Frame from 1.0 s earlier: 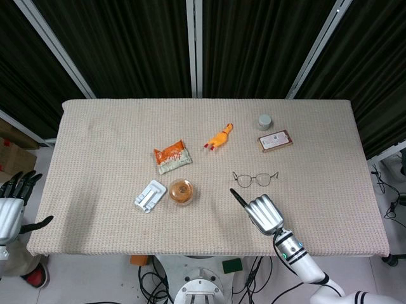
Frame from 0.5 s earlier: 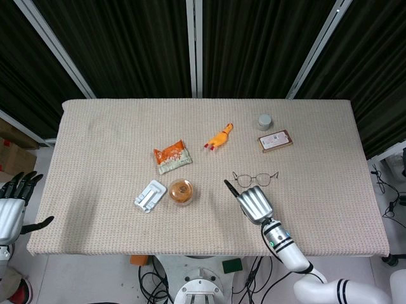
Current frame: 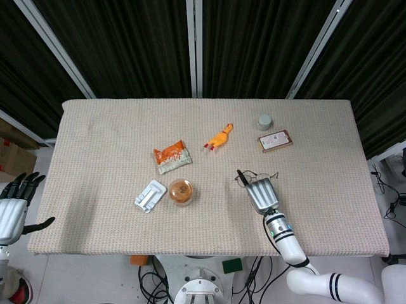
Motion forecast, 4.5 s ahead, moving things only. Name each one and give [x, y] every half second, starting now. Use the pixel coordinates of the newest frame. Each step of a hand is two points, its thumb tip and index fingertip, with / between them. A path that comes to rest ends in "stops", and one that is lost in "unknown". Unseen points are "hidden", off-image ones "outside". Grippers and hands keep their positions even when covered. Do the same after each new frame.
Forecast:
right robot hand: [250, 191]/[238, 170] [262, 191]/[253, 172] [249, 193]/[235, 169] [285, 190]/[276, 165] [284, 189]/[276, 167] [265, 193]/[255, 171] [259, 193]/[249, 172] [261, 197]/[250, 177] [273, 192]/[262, 169] [340, 202]/[348, 171]

